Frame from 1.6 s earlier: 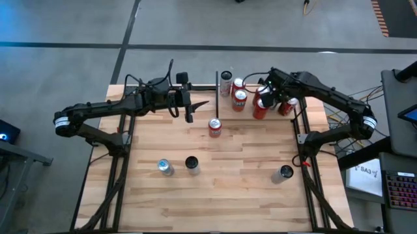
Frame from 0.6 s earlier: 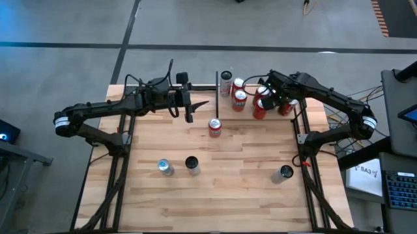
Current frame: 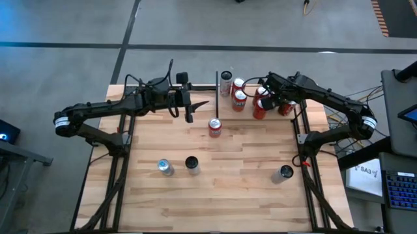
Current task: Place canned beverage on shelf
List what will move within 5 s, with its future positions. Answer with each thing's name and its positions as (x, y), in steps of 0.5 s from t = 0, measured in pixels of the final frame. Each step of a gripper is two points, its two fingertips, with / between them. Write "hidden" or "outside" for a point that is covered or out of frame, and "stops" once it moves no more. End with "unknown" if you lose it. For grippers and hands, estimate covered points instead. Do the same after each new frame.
robot's left gripper: (207, 90)/(208, 100) (207, 90)/(208, 100) (206, 90)/(207, 100) (204, 91)/(205, 101) (205, 98)/(206, 107) (206, 110)/(206, 119) (206, 120)/(205, 129) stops
robot's right gripper: (278, 100)/(278, 100) (278, 98)/(278, 98) (275, 98)/(275, 98) (278, 94)/(278, 94) (266, 91)/(266, 91) (248, 108)/(248, 108) (241, 123)/(241, 123) (220, 129)/(220, 129) (216, 127)/(216, 127) (218, 124)/(218, 124) (219, 124)/(219, 124)

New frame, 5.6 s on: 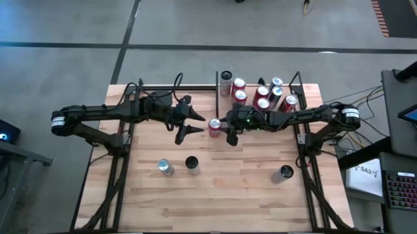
red soda can: (214, 127) (214, 127) (214, 127) (214, 127) (214, 127) (216, 125) (221, 126) (227, 122) (233, 118) (237, 117) (233, 118)
robot's right gripper: (218, 128)/(220, 121) (217, 131)/(221, 116) (215, 131)/(219, 118) (213, 130)/(218, 116) (212, 129)/(216, 118) (213, 128)/(217, 118) (219, 128)/(224, 118) (230, 120)/(238, 113) (233, 116)/(242, 110) (232, 118)/(242, 111) (229, 119)/(238, 112)

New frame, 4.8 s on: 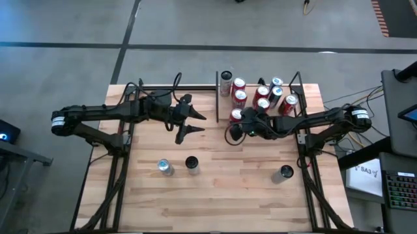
red soda can: (235, 119) (231, 116) (235, 114) (238, 113) (240, 113) stops
robot's right gripper: (231, 120)/(240, 113) (227, 117)/(236, 110) (232, 114)/(242, 108) (236, 113)/(247, 109) (236, 113)/(247, 109) (236, 113)/(247, 108) (236, 113)/(248, 108) (237, 113)/(249, 108) stops

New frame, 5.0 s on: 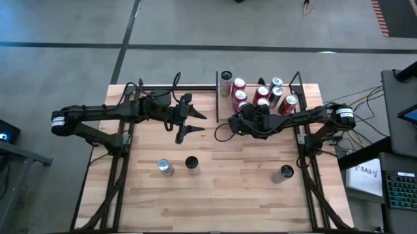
robot's right gripper: (236, 110)/(249, 105) (236, 108)/(249, 103) (236, 106)/(249, 100) (232, 101)/(245, 94) (229, 103)/(238, 92) (250, 115)/(252, 112) (253, 119)/(253, 119) (251, 116)/(251, 116) (248, 115)/(248, 115) stops

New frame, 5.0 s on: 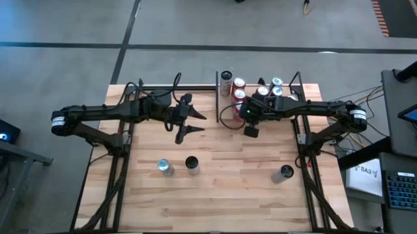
robot's right gripper: (246, 117)/(246, 117) (244, 114)/(244, 114) (243, 112)/(243, 112) (243, 92)/(243, 92) stops

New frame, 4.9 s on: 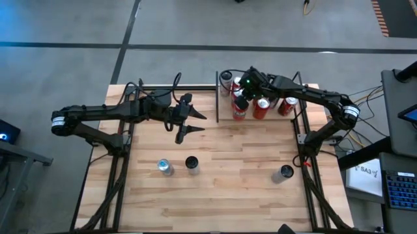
robot's right gripper: (244, 92)/(244, 91) (244, 91)/(244, 91) (242, 93)/(242, 93) (242, 94)/(242, 94) (244, 93)/(244, 92) (244, 93)/(244, 93) (244, 92)/(244, 92) (244, 92)/(244, 92) (240, 99)/(240, 99) (242, 118)/(242, 118) (245, 118)/(245, 118)

